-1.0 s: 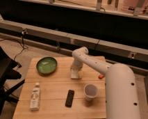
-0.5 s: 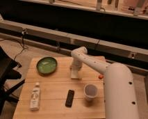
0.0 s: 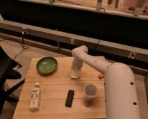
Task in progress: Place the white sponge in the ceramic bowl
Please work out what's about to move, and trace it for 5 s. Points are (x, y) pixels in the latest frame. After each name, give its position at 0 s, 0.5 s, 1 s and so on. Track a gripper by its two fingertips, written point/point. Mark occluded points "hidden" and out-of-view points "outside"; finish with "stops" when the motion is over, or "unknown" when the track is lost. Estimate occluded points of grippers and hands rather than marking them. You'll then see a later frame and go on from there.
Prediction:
white sponge: (75, 75) (75, 75) (74, 75) (73, 74) (73, 74) (72, 73) (70, 72) (68, 72) (67, 71) (65, 71) (62, 70)
robot's right gripper: (76, 74)/(75, 73) (76, 74)/(75, 73) (76, 73)/(75, 72) (74, 72)/(73, 71) (73, 71)/(72, 70) (72, 71)/(71, 70) (70, 70)/(69, 69) (68, 69)/(67, 68) (67, 69)/(66, 68) (65, 68)/(64, 67) (63, 68)/(62, 67)

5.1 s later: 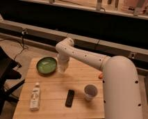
white sponge: (62, 69) (59, 69) (57, 69) (55, 68) (54, 67) (52, 67) (51, 66) (50, 65) (50, 65) (50, 67) (51, 68)
robot's right gripper: (63, 68)/(62, 67) (61, 67)/(60, 66) (59, 66)/(58, 66) (57, 66)/(56, 65) (55, 66)/(54, 65) (54, 65)/(52, 64) (52, 64)/(51, 63) (52, 63)/(51, 63) (55, 65)/(47, 61) (56, 66)/(45, 59) (56, 66)/(45, 59)

